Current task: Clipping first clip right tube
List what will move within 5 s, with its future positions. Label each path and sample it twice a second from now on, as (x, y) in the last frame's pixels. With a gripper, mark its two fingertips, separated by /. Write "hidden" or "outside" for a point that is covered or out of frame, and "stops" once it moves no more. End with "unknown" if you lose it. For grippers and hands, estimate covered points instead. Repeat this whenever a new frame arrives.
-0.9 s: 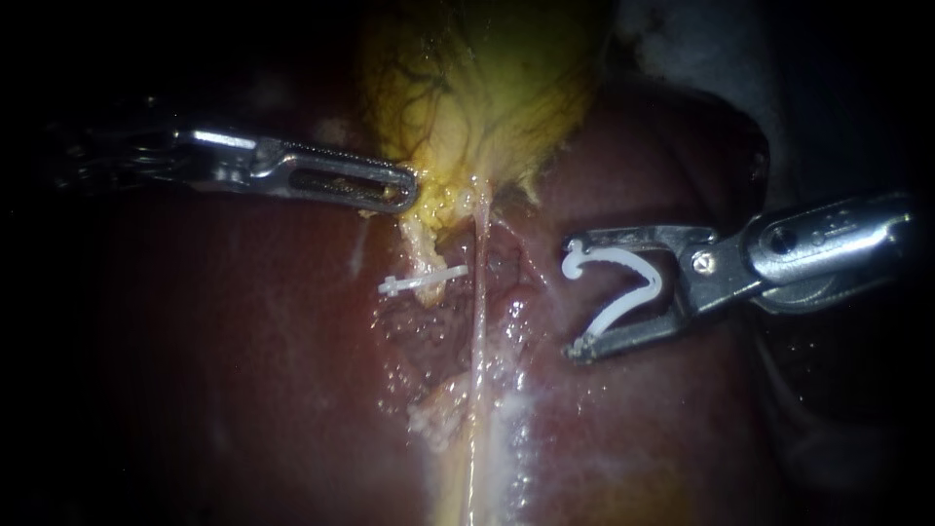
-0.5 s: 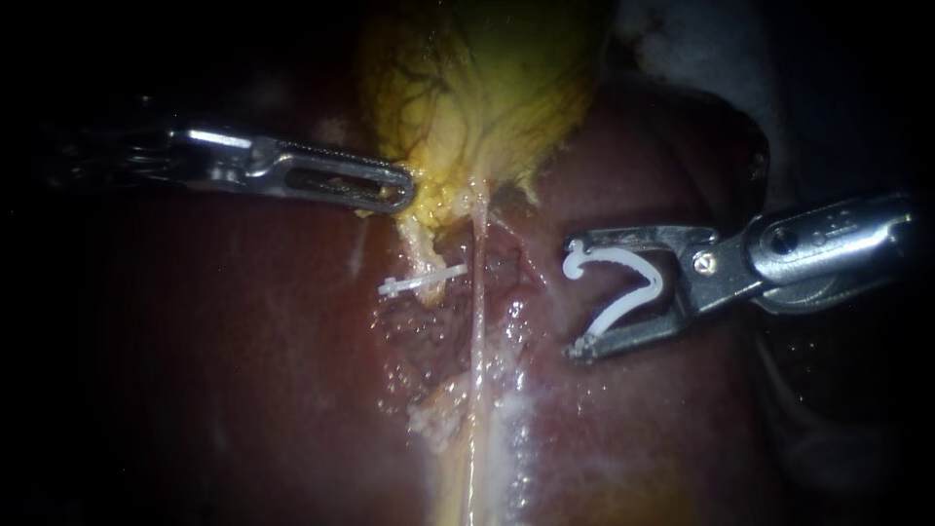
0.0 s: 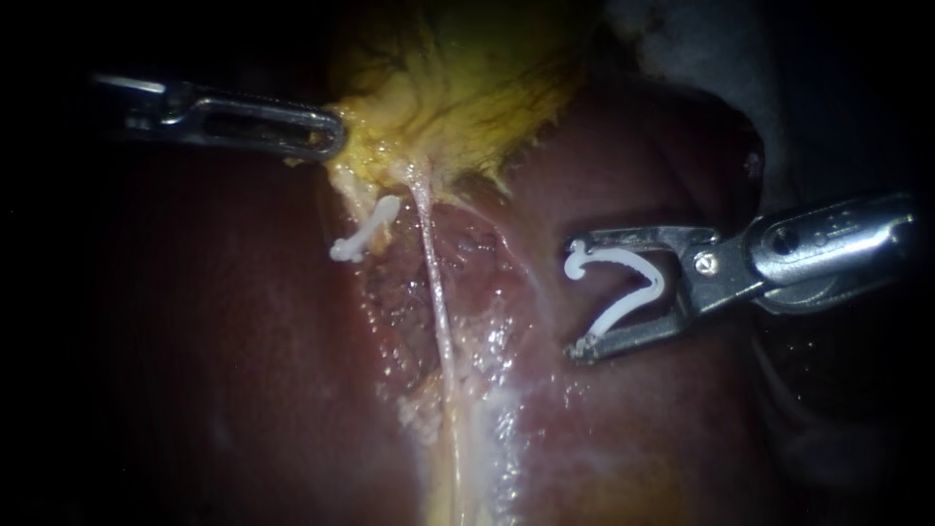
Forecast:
white surgical clip: (615, 289) (601, 303) (575, 310) (532, 314) (502, 328) (479, 348) (443, 365) (427, 394) (428, 412) stops
thin pink tube: (438, 289) (435, 291) (433, 294) (434, 296) (434, 297) (434, 297) (431, 298) (427, 310) (425, 320) stops
right gripper: (568, 243)/(570, 355) (553, 259)/(561, 371) (527, 269)/(540, 376) (488, 281)/(500, 375) (462, 301)/(474, 385) (443, 329)/(449, 405) (400, 349)/(422, 421) (381, 380)/(419, 456) (380, 400)/(418, 476) (378, 409)/(413, 472) (374, 419)/(394, 453)

